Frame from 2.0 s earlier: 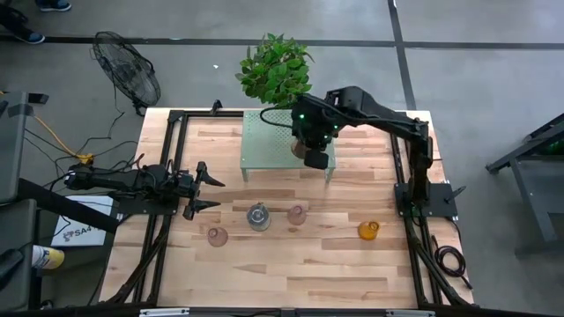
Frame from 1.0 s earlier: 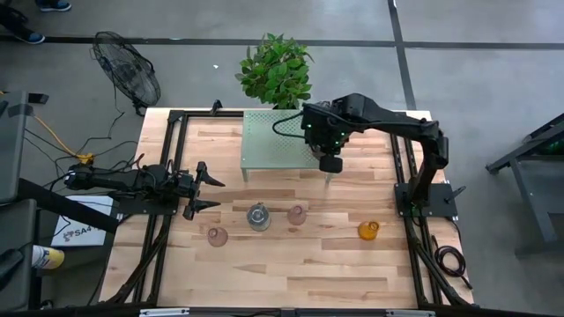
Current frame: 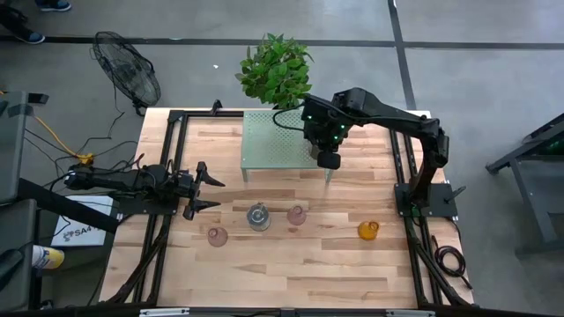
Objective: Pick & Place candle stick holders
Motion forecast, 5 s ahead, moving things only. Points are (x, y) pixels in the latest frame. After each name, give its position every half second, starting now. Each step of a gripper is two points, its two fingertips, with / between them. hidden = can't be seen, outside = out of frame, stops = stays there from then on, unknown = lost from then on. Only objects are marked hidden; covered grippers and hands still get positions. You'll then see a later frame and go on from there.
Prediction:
robot's right gripper: (321, 149)/(321, 149) (321, 149)/(321, 149) (322, 150)/(322, 150) (322, 151)/(322, 145) (322, 152)/(323, 144) (322, 152)/(323, 144) (323, 150)/(324, 139) (321, 138)/(322, 127) (339, 142)/(341, 129) (339, 166)/(339, 154) (341, 183)/(341, 172)

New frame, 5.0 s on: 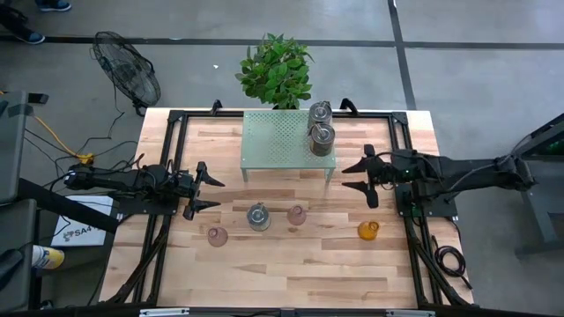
robot's left gripper: (225, 187)/(221, 204) (225, 187)/(221, 204) (224, 185)/(220, 202) (225, 183)/(221, 199) (226, 171)/(226, 186) (239, 170)/(241, 186) (251, 175)/(255, 191) (240, 186)/(249, 199) (241, 200)/(253, 208) (238, 205)/(251, 213) (235, 204)/(249, 212)

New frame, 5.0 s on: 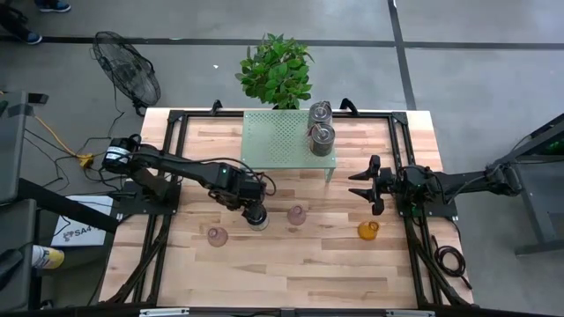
glass jar candle holder with metal lid: (257, 217) (256, 216) (256, 216) (260, 218) (259, 220) (259, 221) (261, 221) (262, 220) (265, 215) (268, 201) (271, 177)
robot's left gripper: (235, 204)/(249, 212) (239, 205)/(247, 210) (242, 207)/(248, 211) (246, 211)/(250, 214) (248, 212)/(248, 212) (248, 212)/(248, 212) (252, 209)/(252, 209) (256, 208)/(256, 208) (256, 209)/(256, 209) (260, 188)/(260, 188) (261, 164)/(261, 164)

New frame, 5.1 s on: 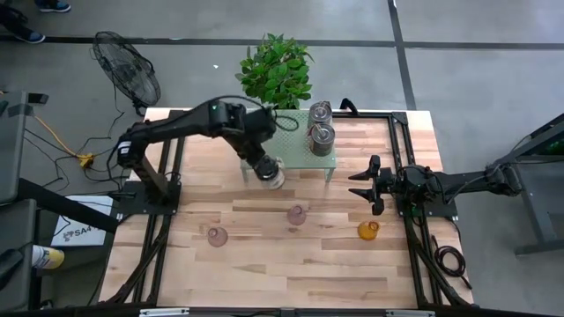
glass jar candle holder with metal lid: (272, 173) (283, 153) (290, 140) stops
robot's left gripper: (262, 159)/(262, 159) (272, 139)/(272, 139) (280, 128)/(280, 128) (279, 127)/(279, 127) (279, 127)/(279, 127) (277, 124)/(281, 129) (273, 123)/(277, 128) (268, 130)/(271, 135) (265, 134)/(265, 134) (257, 142)/(257, 142) (260, 154)/(260, 154)

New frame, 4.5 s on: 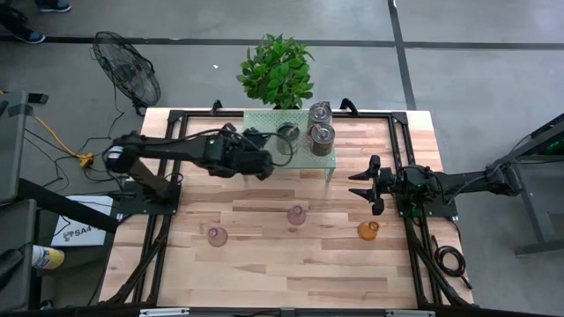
robot's left gripper: (257, 142)/(257, 142) (260, 154)/(260, 154) (269, 148)/(269, 148) (278, 151)/(278, 151) (278, 147)/(278, 147) (278, 140)/(278, 140) (283, 139)/(283, 139) (285, 135)/(285, 135) (285, 135)/(285, 135) (285, 133)/(285, 133) (283, 128)/(283, 128)

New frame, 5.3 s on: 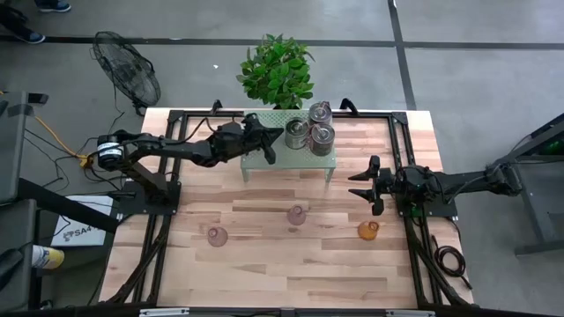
robot's left gripper: (283, 129)/(283, 129) (285, 138)/(285, 138) (286, 134)/(286, 134) (290, 133)/(290, 133) (285, 133)/(285, 133) (268, 154)/(268, 154) (246, 177)/(246, 177) (227, 201)/(227, 201) (221, 218)/(221, 218) (203, 224)/(203, 225) (203, 214)/(208, 222)

